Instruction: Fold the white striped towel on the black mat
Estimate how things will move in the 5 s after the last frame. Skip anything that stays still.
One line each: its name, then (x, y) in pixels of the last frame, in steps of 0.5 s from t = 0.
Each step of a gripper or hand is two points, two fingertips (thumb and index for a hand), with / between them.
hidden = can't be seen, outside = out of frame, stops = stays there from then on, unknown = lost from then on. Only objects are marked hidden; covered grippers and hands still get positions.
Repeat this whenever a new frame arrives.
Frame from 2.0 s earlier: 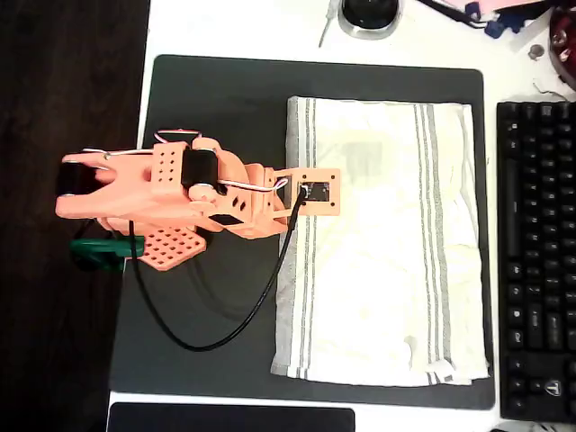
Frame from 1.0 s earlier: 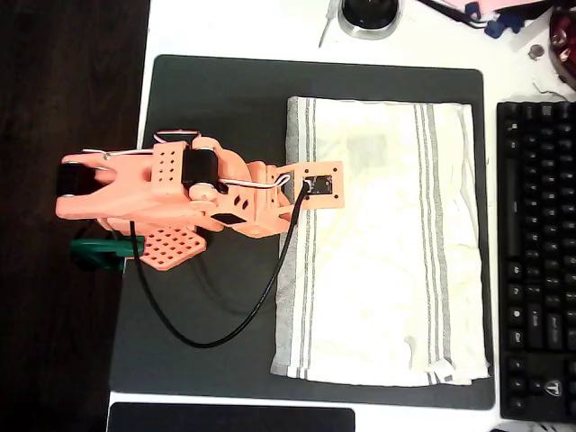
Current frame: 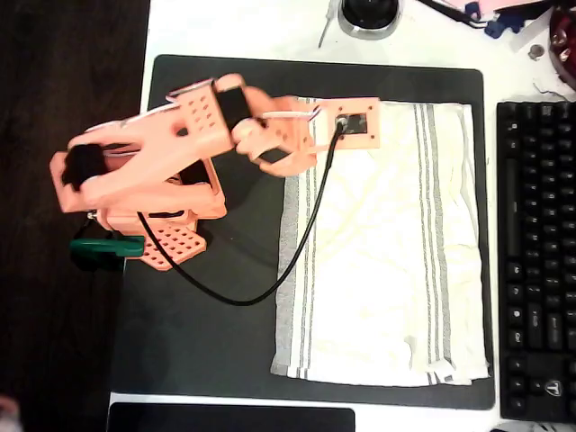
white striped towel: (382, 242) (382, 242) (382, 242) (382, 242) (381, 243) (381, 244) (380, 241) (380, 242) (380, 243) (379, 247) (381, 265)
orange robot gripper: (322, 160)/(322, 149) (345, 126)/(345, 104) (365, 102)/(365, 70) (370, 119)/(373, 82) (370, 126)/(371, 97) (366, 113)/(367, 104) (369, 112)/(370, 93) (356, 125)/(358, 91) (358, 136)/(361, 99) (360, 125)/(361, 112) (380, 182)/(382, 175)
human hand: outside outside (77, 349)/(101, 318) (110, 360)/(135, 331) (102, 371)/(119, 338) (75, 365)/(98, 337) (71, 385)/(96, 355) (84, 378)/(106, 341) (94, 384)/(116, 355) (78, 381)/(102, 352) outside

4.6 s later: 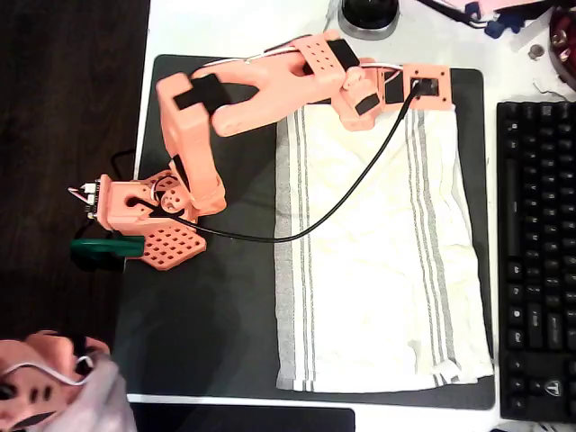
white striped towel: (379, 248) (381, 269) (383, 289) (384, 302) (383, 304) (383, 304) (383, 304) (383, 304) (377, 304) (349, 299) (371, 303)
orange robot gripper: (360, 121)/(361, 114) (386, 198)/(388, 190) (411, 274)/(414, 267) (420, 323)/(428, 312) (400, 328)/(417, 304) (347, 293)/(369, 259) (297, 296)/(329, 270) (266, 311)/(307, 299) (281, 307)/(293, 303) (264, 295)/(273, 293) (294, 295)/(303, 291)

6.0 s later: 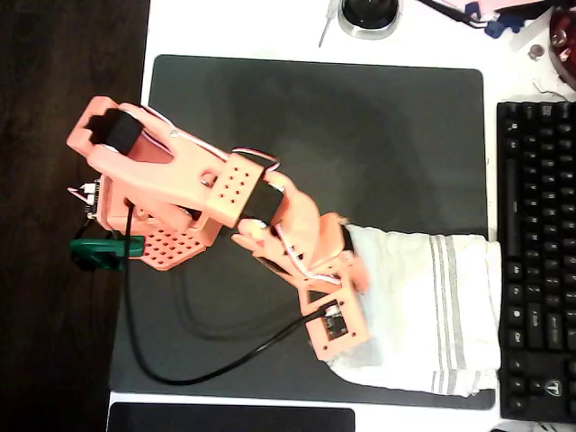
white striped towel: (414, 311) (363, 300) (347, 296) (369, 296) (378, 295) (386, 295) (387, 296) (389, 300) stops
orange robot gripper: (355, 293)/(364, 289) (288, 289)/(297, 285) (288, 276)/(297, 272) (359, 272)/(368, 267) (388, 288)/(404, 277) (385, 303)/(418, 282) (380, 317)/(415, 295) (395, 325)/(414, 314) (406, 295)/(416, 288) (408, 243)/(416, 235) (394, 242)/(400, 235)

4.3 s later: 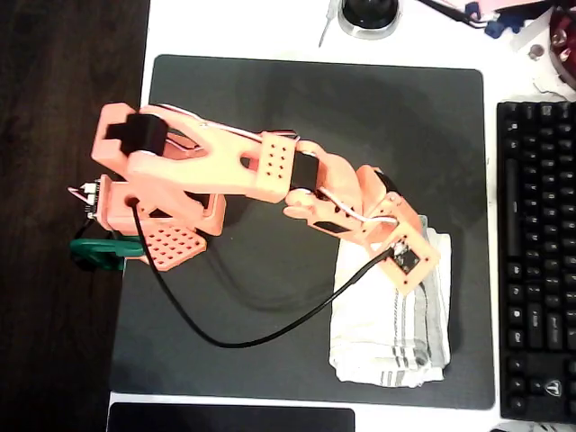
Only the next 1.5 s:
orange robot gripper: (411, 241)/(419, 233) (404, 245)/(411, 238) (368, 231)/(371, 223) (335, 229)/(337, 221)

